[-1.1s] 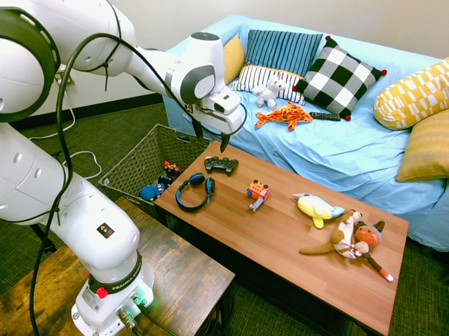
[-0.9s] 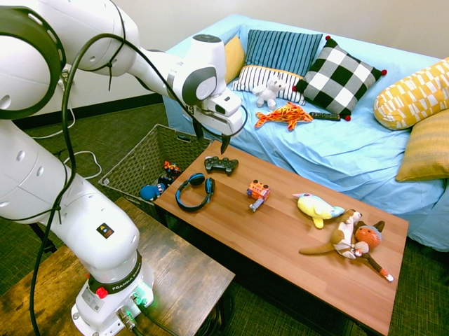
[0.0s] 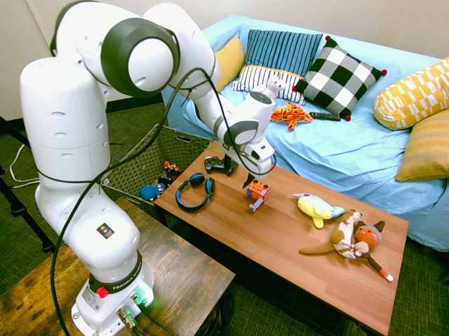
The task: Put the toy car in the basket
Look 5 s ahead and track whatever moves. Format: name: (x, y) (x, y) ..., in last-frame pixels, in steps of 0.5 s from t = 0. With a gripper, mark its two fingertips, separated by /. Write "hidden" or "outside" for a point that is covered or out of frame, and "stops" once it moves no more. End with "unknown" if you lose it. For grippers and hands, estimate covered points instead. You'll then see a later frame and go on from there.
orange toy truck: (258, 195) (258, 195) (258, 195) (258, 194) (257, 193) (255, 188) (235, 157) (194, 110) (174, 112) (166, 132) (173, 165)
gripper: (246, 188)/(231, 175) (257, 203)/(244, 188) (261, 207)/(249, 193) (259, 206)/(250, 196) (256, 201)/(252, 197) (256, 197)/(254, 195) (238, 165)/(236, 164) (178, 105)/(175, 105) (169, 114)/(167, 114) (162, 117)/(160, 117) (167, 109)/(162, 110)

